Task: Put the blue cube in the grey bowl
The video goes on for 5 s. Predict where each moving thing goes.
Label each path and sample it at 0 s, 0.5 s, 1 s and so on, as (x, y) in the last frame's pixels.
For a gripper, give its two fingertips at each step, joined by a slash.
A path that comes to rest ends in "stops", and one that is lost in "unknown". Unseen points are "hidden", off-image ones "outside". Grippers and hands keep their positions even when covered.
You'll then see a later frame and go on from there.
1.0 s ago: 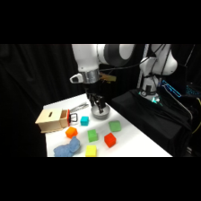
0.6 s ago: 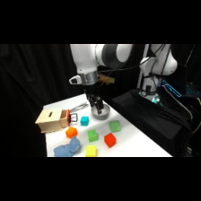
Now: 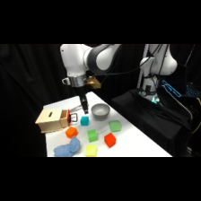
blue cube: (84, 121) (84, 121) (84, 121) (84, 121) (84, 121) (84, 121) (84, 121) (84, 122) (83, 118) (84, 111) (89, 106)
gripper: (85, 105)/(87, 113) (83, 103)/(83, 111) (81, 107)/(80, 115) (83, 110)/(80, 118) (84, 112)/(81, 119) (86, 114)/(84, 122) (86, 116)/(85, 124) (86, 120)/(85, 124) (85, 117)/(84, 121) (86, 110)/(84, 114) (91, 105)/(90, 109)

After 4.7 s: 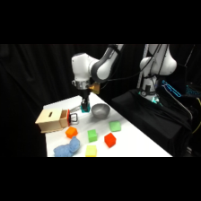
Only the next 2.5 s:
blue cube: (85, 108) (93, 105) (99, 103) (101, 104) (101, 107) (101, 111)
gripper: (87, 107)/(86, 111) (94, 104)/(94, 108) (100, 102)/(100, 105) (103, 103)/(102, 106) (101, 106)/(101, 109) (101, 104)/(100, 110)

